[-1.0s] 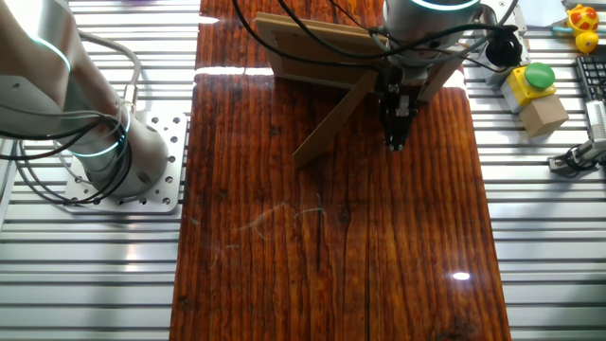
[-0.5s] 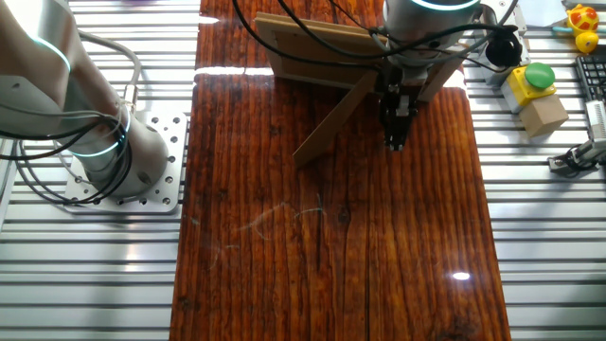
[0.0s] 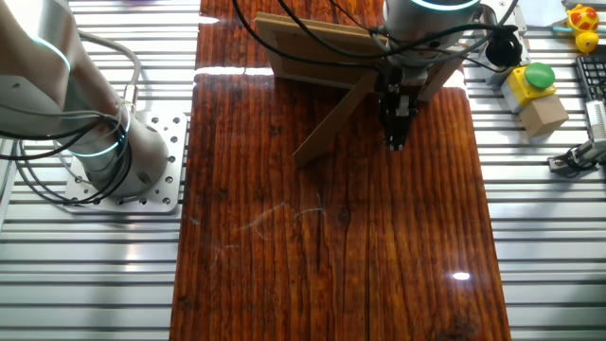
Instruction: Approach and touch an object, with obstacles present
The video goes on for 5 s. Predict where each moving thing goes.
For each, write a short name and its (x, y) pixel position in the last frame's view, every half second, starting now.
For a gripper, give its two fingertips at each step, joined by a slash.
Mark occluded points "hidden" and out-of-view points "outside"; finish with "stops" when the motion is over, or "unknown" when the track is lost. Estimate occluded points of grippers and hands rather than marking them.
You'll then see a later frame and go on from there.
gripper: (385, 97)/(389, 147) (385, 97)/(390, 146) (382, 109)/(389, 139) (389, 102)/(389, 103) (403, 61)/(403, 61) (425, 23)/(425, 23) (424, 25)/(424, 25) (424, 29)/(424, 29) stops

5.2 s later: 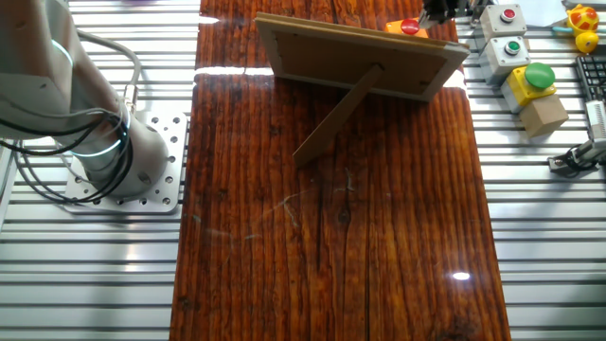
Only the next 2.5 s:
gripper: (423, 29)/(423, 29) (424, 40)/(424, 40) (423, 56)/(423, 56) (418, 62)/(418, 62) (413, 60)/(413, 60) (411, 57)/(411, 57)

